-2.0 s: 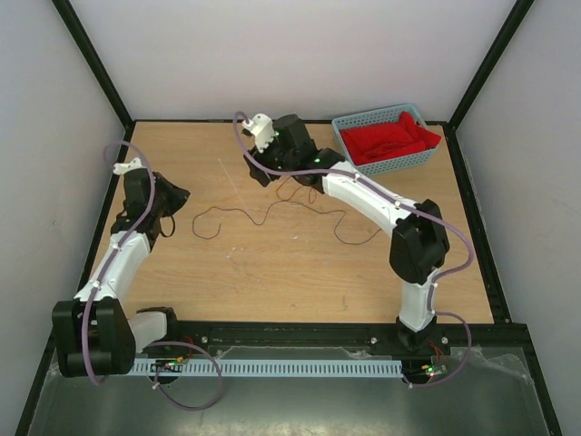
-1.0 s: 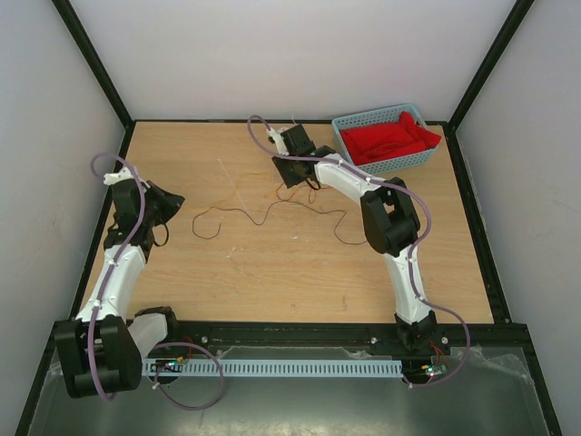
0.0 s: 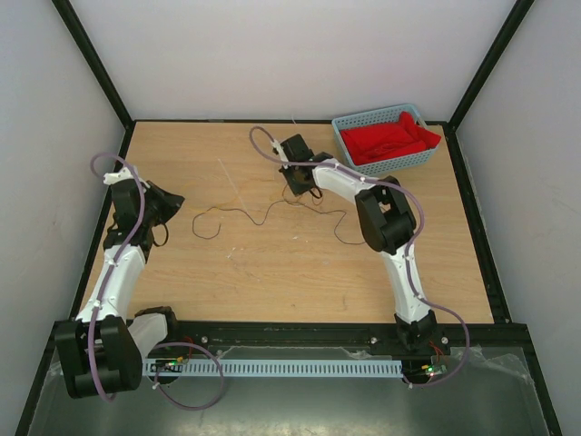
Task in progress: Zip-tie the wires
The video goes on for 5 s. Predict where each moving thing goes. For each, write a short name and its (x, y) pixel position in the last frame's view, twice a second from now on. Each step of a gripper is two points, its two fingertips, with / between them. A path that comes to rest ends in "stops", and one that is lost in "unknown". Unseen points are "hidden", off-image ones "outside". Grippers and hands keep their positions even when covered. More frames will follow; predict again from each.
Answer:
orange wire: (254, 193) (247, 184) (263, 189) (277, 218) (277, 222) (277, 224) (279, 226) stops
yellow wire: (304, 179) (310, 174) (313, 174) (313, 174) (313, 174) (313, 174) (313, 174) (313, 174) (313, 174) (313, 174) (317, 167)
red wire: (307, 188) (314, 182) stops
robot's left gripper: (181, 198)/(181, 198) (182, 198)/(182, 198) (179, 206)/(180, 205) (192, 228)/(192, 228) (182, 231)/(182, 230) (176, 222)/(176, 222) (194, 228)/(194, 227) (192, 228)/(193, 227) (195, 228)/(201, 224) (199, 211)/(217, 204) (197, 205)/(218, 200)
robot's right gripper: (299, 190)/(299, 190) (332, 154)/(332, 154) (367, 151)/(367, 151) (388, 196)/(388, 196) (397, 200)/(397, 200) (392, 203)/(392, 203) (382, 213)/(386, 212) (371, 203)/(388, 198) (362, 202)/(383, 196) (340, 191)/(359, 184) (346, 174)/(346, 174)

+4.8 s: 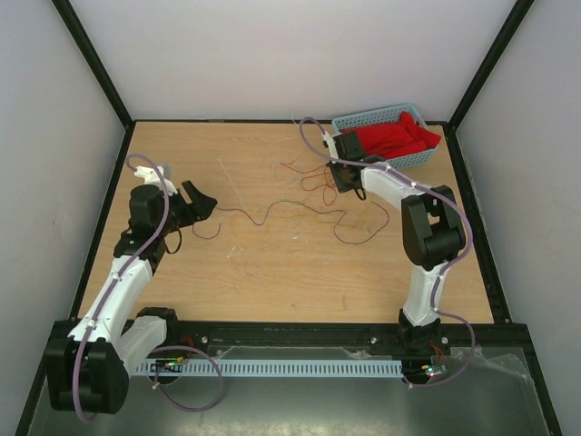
yellow wire: (313, 174) (325, 153) (322, 119) (316, 111) (317, 103) (332, 89) (356, 65) (362, 75) (331, 121) (300, 160) (291, 182)
red wire: (316, 181) (320, 174) (317, 155) (319, 158) (312, 178) (308, 183) (308, 182) (308, 187) stops
white wire: (287, 166) (289, 171) (297, 159) (300, 158) (305, 164) (312, 160) (322, 173) (336, 189) (343, 192) stops
robot's left gripper: (195, 206)/(215, 200) (202, 183)/(228, 182) (209, 158)/(234, 162) (250, 149)/(273, 155) (282, 139)/(303, 141) (291, 158)/(311, 159) (301, 162)/(301, 162) (285, 135)/(294, 136) (236, 130)/(258, 140) (247, 175)/(267, 196) (245, 175)/(268, 192)
robot's right gripper: (344, 186)/(344, 186) (342, 113)/(342, 113) (344, 48)/(344, 48) (321, 62)/(321, 62) (320, 58)/(320, 58) (337, 29)/(337, 29) (377, 14)/(377, 14) (399, 32)/(399, 32) (353, 94)/(353, 94) (321, 142)/(321, 142) (315, 164)/(315, 164)

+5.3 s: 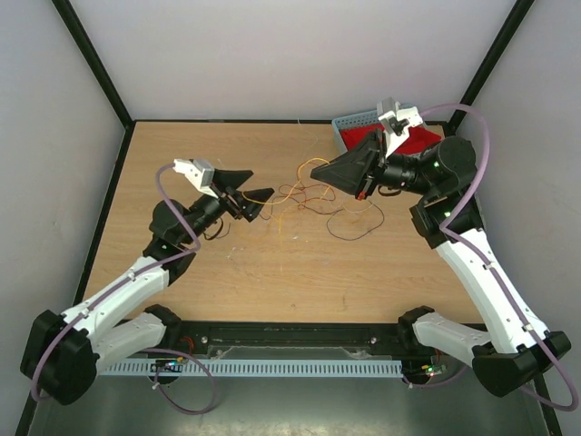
yellow wire: (292, 191) (292, 173) (291, 185) (295, 177) (301, 195) (284, 217) (281, 224) (286, 221) stops
robot's left gripper: (253, 172)/(272, 188) (255, 178)/(255, 178) (242, 190)/(243, 190) (260, 189)/(261, 190) (260, 204)/(260, 204) (228, 227)/(228, 227) (226, 231)/(227, 231) (223, 230)/(225, 230) (212, 227)/(232, 225) (201, 202)/(229, 201) (204, 200)/(230, 200)
robot's right gripper: (311, 171)/(311, 171) (326, 150)/(326, 150) (354, 175)/(354, 175) (386, 146)/(386, 146) (383, 176)/(383, 176) (328, 209)/(329, 208) (315, 221)/(327, 211) (311, 197)/(333, 181) (308, 163)/(332, 151) (311, 166)/(332, 156) (313, 168)/(315, 166)

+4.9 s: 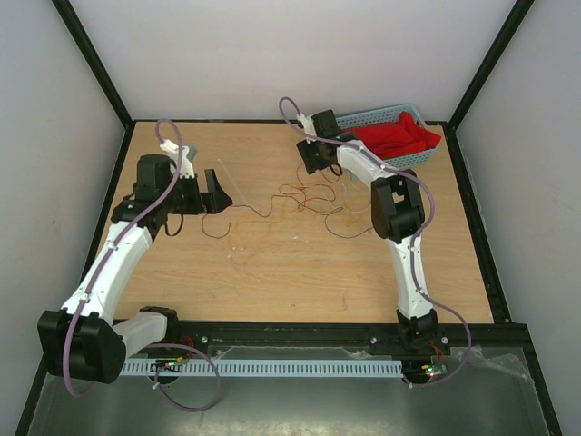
red wire: (309, 187) (310, 156) (332, 65) (330, 84) (320, 79) (314, 89) (316, 97) (324, 100) (325, 81) (399, 62) (420, 65)
white wire: (343, 192) (325, 167) (332, 115) (335, 125) (333, 128) (328, 129) (317, 135) (294, 148) (277, 162) (263, 175) (253, 181)
white zip tie: (234, 183) (234, 183) (234, 183) (234, 183) (234, 183) (234, 183) (234, 183) (234, 183) (234, 183) (229, 184) (222, 184)
robot's left gripper: (203, 201)/(230, 200) (200, 187)/(227, 186) (208, 155)/(231, 154) (253, 143)/(271, 144) (288, 115)/(308, 125) (320, 116)/(337, 128) (337, 119)/(337, 119) (274, 129)/(274, 128) (265, 165)/(266, 165) (235, 174)/(235, 174) (210, 172)/(211, 172)
robot's right gripper: (309, 170)/(323, 164) (315, 125)/(315, 125) (348, 23)/(348, 23) (342, 29)/(342, 29) (334, 33)/(334, 33) (327, 35)/(327, 35) (327, 40)/(327, 40) (346, 43)/(346, 43) (347, 18)/(347, 18) outside (506, 8)/(506, 8)

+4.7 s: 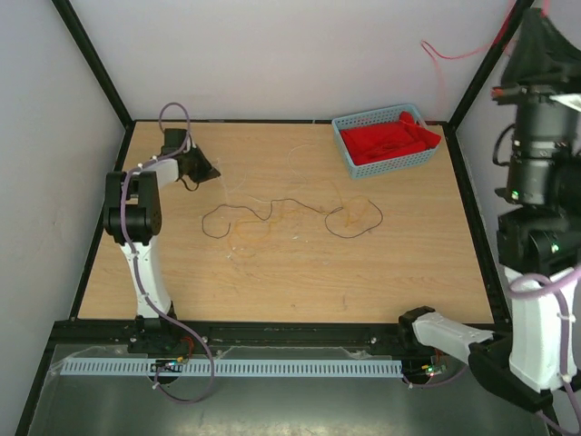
red wire: (458, 56) (389, 73) (320, 89) (311, 137) (301, 111) (298, 146) (287, 165) (276, 183) (280, 205) (282, 211) (287, 220)
robot's left gripper: (217, 174)/(218, 174) (216, 171)/(218, 170) (200, 159)/(220, 149) (203, 155)/(222, 158) (246, 187)/(264, 210) (283, 192)/(291, 200) (254, 186)/(254, 187) (232, 220)/(232, 220) (234, 231)/(235, 231) (237, 228)/(237, 228) (239, 235)/(242, 237)
robot's right gripper: (527, 5)/(527, 5) (435, 29)/(435, 29) (366, 47)/(366, 47) (327, 45)/(327, 45) (323, 56)/(323, 56) (321, 63)/(321, 63) (346, 69)/(346, 69) (332, 148)/(332, 148) (371, 176)/(371, 176) (370, 195)/(370, 195) (363, 202)/(365, 202)

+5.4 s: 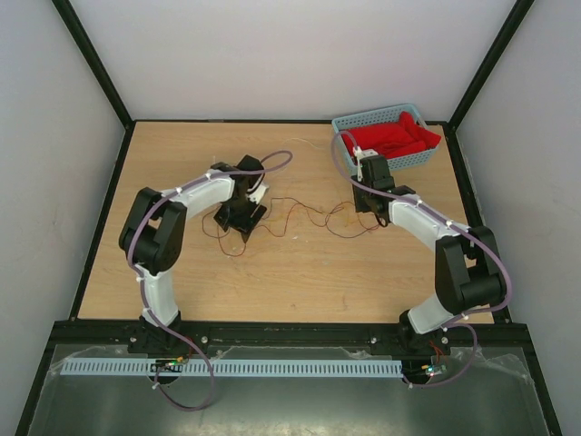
white wire: (245, 180) (245, 180) (245, 180) (245, 180) (245, 180) (246, 180) (240, 160) (241, 141) (247, 140) (248, 132) (222, 118)
robot's left gripper: (227, 230)/(245, 240) (209, 184)/(238, 194) (221, 171)/(243, 174) (233, 175)/(243, 176) (239, 179)/(248, 181) (244, 178)/(245, 178) (245, 161)/(246, 161) (247, 118)/(247, 118) (256, 121)/(257, 122) (255, 117)/(255, 118) (167, 94)/(167, 94)
robot's right gripper: (359, 203)/(367, 202) (356, 190)/(373, 187) (355, 182)/(372, 179) (353, 181)/(371, 178) (353, 181)/(371, 177) (352, 179)/(370, 176) (342, 174)/(358, 170) (306, 166)/(324, 162) (264, 172)/(275, 156) (253, 165)/(254, 164) (284, 140)/(284, 140)

